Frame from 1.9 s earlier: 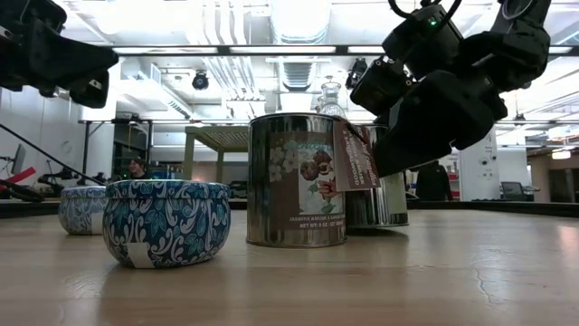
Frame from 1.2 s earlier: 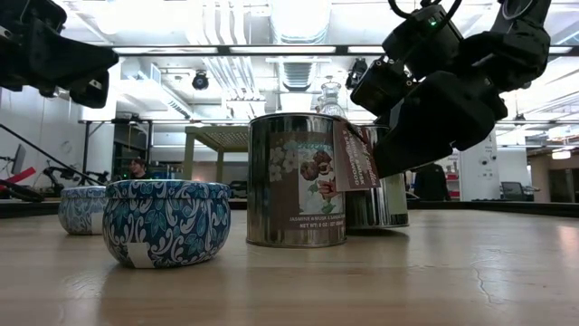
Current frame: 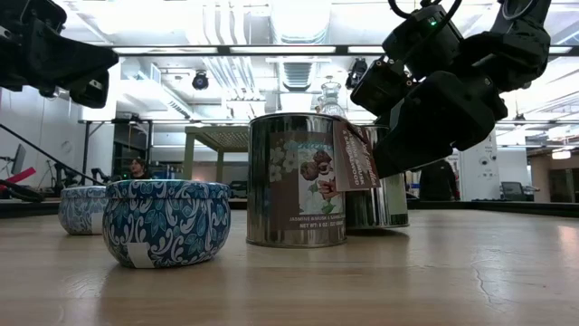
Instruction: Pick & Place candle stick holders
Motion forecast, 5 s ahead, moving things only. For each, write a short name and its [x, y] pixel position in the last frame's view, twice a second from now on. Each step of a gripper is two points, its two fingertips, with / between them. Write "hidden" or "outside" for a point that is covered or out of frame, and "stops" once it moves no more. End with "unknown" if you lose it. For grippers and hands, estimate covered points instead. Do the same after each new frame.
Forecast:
metal candle tin with green label: [369, 177] [366, 176] [360, 176] [354, 175] [343, 164] [325, 142] [291, 84] [272, 62] [271, 65] [276, 80] [276, 97]
metal candle tin with brown label: [297, 180] [294, 180] [287, 180] [280, 180] [275, 180] stops
robot's right gripper: [350, 181]/[327, 195] [337, 170]/[319, 187] [315, 150]/[308, 177] [319, 167]/[312, 193] [325, 157]/[316, 182] [295, 122]/[291, 146] [260, 61]/[260, 90] [242, 32]/[248, 58] [247, 44]/[258, 65] [249, 61]/[266, 79] [250, 88]/[272, 101]

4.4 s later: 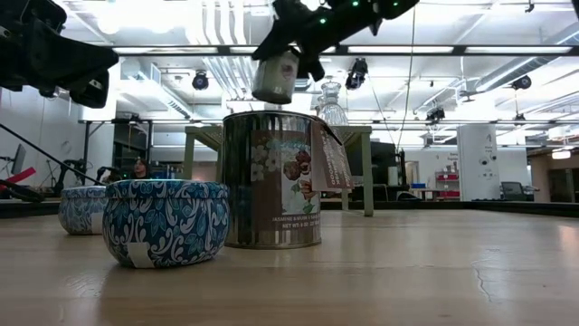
metal candle tin with green label: [276, 76] [276, 92] [275, 98] [273, 98] [269, 94] [265, 87] [262, 85] [263, 93] [264, 100] stops
robot's right gripper: [252, 57]/[267, 76] [251, 82]/[272, 96] [251, 90]/[274, 102] [243, 84]/[265, 97] [247, 85]/[268, 95] [241, 76]/[262, 88] [239, 71]/[265, 84] [234, 92]/[261, 104] [236, 96]/[264, 107] [239, 62]/[266, 76] [224, 50]/[242, 63]

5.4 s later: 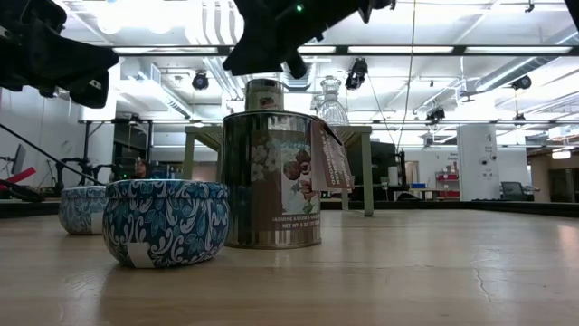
metal candle tin with green label: [264, 103] [264, 103] [265, 103] [267, 104] [270, 105] [274, 106] stops
robot's right gripper: [225, 68]/[231, 73] [233, 91]/[233, 91] [239, 95]/[239, 95] [233, 118]/[233, 118] [242, 117]/[242, 117] [255, 114]/[255, 114] [259, 114]/[259, 114] [241, 96]/[242, 96] [256, 52]/[256, 52] [283, 44]/[285, 55] [291, 18]/[299, 72]

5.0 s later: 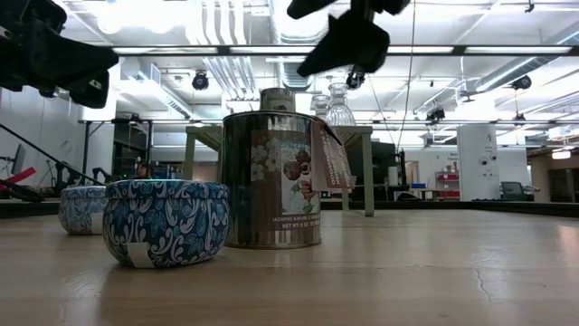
metal candle tin with brown label: [272, 180] [272, 180] [272, 180] [272, 180] [266, 180] [244, 179] [212, 180] [178, 180] [149, 180] [122, 180] [112, 180]
dark blue floral candle bowl: [166, 224] [166, 224] [166, 224] [166, 224] [166, 224] [153, 225] [145, 226] [138, 226] stops
robot's right gripper: [291, 18]/[299, 72] [315, 38]/[309, 94] [318, 64]/[314, 112] [310, 70]/[309, 113] [282, 107]/[288, 140] [252, 125]/[264, 153] [208, 159]/[237, 173] [167, 146]/[209, 163] [142, 128]/[190, 151] [97, 154]/[156, 167] [122, 163]/[165, 170]

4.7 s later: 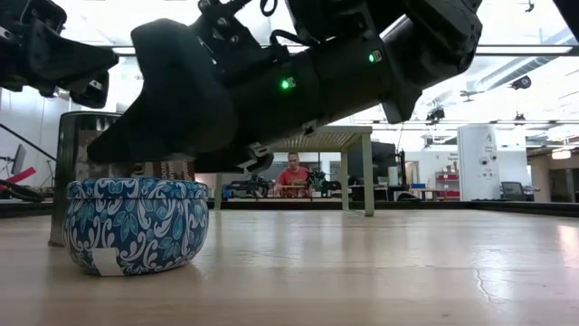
metal candle tin with brown label: [111, 180] [112, 180] [110, 181] [126, 181] [138, 181] stops
robot's right gripper: [98, 151]/[156, 164] [143, 163]/[176, 168] [168, 147]/[176, 149] [225, 82]/[225, 82] [352, 50]/[352, 50] [438, 48]/[438, 48] [432, 44]/[432, 45] [317, 19]/[312, 36] [271, 18]/[273, 31] [282, 48]/[284, 49] [272, 76]/[273, 76]

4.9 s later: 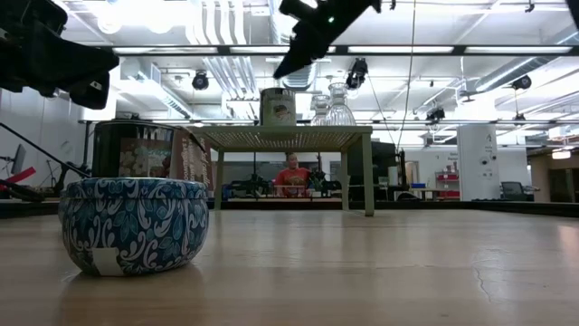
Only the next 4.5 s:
metal candle tin with green label: [278, 108] [278, 108] [279, 109] [284, 111] [288, 112] [293, 113] [290, 115] stops
robot's right gripper: [274, 75]/[275, 75] [272, 84]/[272, 83] [275, 97]/[275, 96] [278, 97]/[278, 97] [283, 99]/[283, 99] [288, 101]/[288, 100] [287, 98]/[287, 97] [290, 100]/[291, 99] [292, 100]/[292, 100] [285, 81]/[286, 81]

